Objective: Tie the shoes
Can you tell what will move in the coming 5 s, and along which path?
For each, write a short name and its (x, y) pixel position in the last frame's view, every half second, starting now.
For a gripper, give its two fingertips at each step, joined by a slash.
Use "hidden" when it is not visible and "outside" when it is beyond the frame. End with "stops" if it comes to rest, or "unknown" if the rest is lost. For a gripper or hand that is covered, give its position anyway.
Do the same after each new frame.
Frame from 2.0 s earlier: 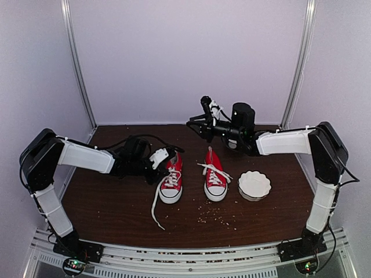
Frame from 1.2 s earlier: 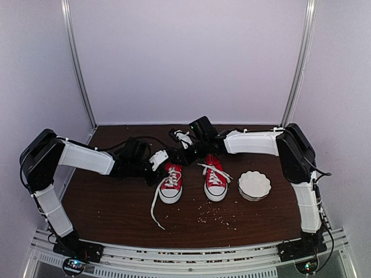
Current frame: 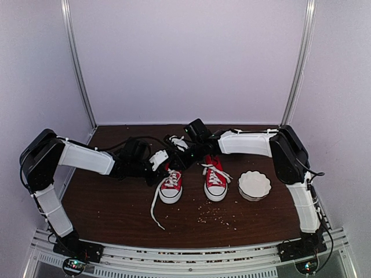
right gripper: (170, 169)/(168, 164) (170, 169)/(168, 164) (170, 169)/(168, 165) (171, 171)/(169, 168) (174, 166)/(172, 164) (176, 156)/(175, 153) (176, 164)/(175, 162) (177, 172)/(176, 169) (176, 176)/(176, 174) (174, 176)/(173, 174) (172, 173)/(171, 171)

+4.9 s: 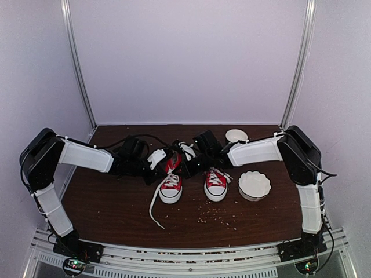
right gripper: (172, 173)/(172, 171) (170, 173)/(170, 171) (173, 161)/(172, 159) (170, 161)/(169, 158) (170, 169)/(168, 163) (170, 174)/(166, 166) (170, 176)/(165, 168) (170, 177)/(165, 170) (170, 174)/(166, 171) (171, 170)/(169, 168) (174, 163)/(172, 160)

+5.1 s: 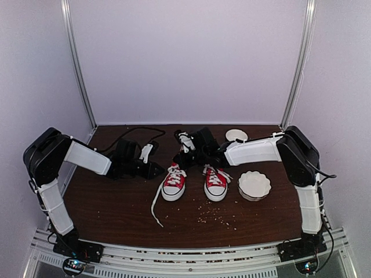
left gripper: (165, 171)/(164, 170) (166, 173)/(165, 171) (166, 172)/(165, 171) (166, 172)/(165, 170) (165, 174)/(166, 170) (163, 199)/(167, 195) (158, 216)/(166, 209) (153, 213)/(156, 211) (145, 199)/(148, 197) (146, 157)/(146, 155) (116, 156)/(116, 154)
right gripper: (174, 162)/(173, 159) (172, 153)/(170, 150) (172, 153)/(168, 149) (174, 161)/(169, 157) (175, 158)/(172, 154) (177, 156)/(176, 154) (177, 154)/(176, 152) (178, 150)/(177, 148) (176, 147)/(175, 145) (190, 140)/(190, 138) (234, 148)/(234, 146)

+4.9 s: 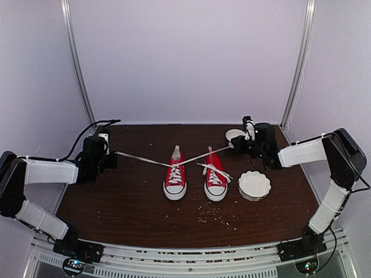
red sneaker with white laces: (175, 175) (177, 173) (177, 173) (177, 173) (181, 175) (185, 176) stops
left gripper: (117, 154)/(117, 152) (111, 165)/(111, 163) (120, 164)/(120, 162) (162, 170)/(161, 168) (173, 172)/(172, 169) (175, 180)/(174, 177) (175, 183)/(174, 181) (160, 166)/(160, 163) (155, 159)/(154, 157) (155, 156)/(155, 155) (160, 149)/(159, 147)
right gripper: (231, 146)/(231, 143) (248, 159)/(247, 156) (237, 150)/(237, 147) (196, 163)/(195, 160) (193, 166)/(191, 163) (194, 168)/(192, 165) (196, 176)/(194, 173) (201, 170)/(200, 167) (212, 187)/(211, 185) (202, 185)/(196, 180) (196, 181)/(181, 171)

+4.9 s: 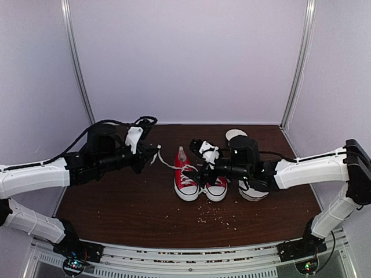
left gripper: (159, 150)/(158, 148) (166, 142)/(165, 140) (166, 153)/(166, 152) (165, 152)/(164, 151) (164, 151)/(163, 150) (163, 151)/(163, 149) (163, 153)/(163, 151) (168, 183)/(167, 181) (172, 187)/(174, 180) (176, 177)/(180, 167) (181, 172)/(183, 165)
right gripper: (196, 182)/(182, 172) (194, 174)/(177, 166) (196, 194)/(179, 188) (190, 182)/(174, 176) (186, 173)/(172, 168) (179, 165)/(174, 162) (177, 159)/(176, 157) (180, 158)/(179, 155) stops

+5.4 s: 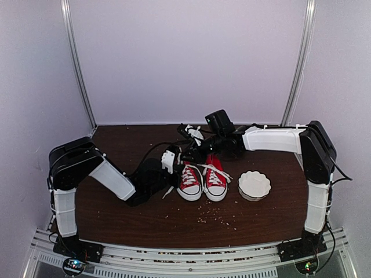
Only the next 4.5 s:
right gripper: (181, 159)/(180, 156) (196, 178)/(194, 175) (208, 191)/(203, 189) (207, 190)/(203, 189) (205, 174)/(203, 173) (184, 137)/(184, 135) (168, 135)/(167, 132) (165, 145)/(163, 140) (178, 153)/(177, 150) (174, 160)/(172, 156)

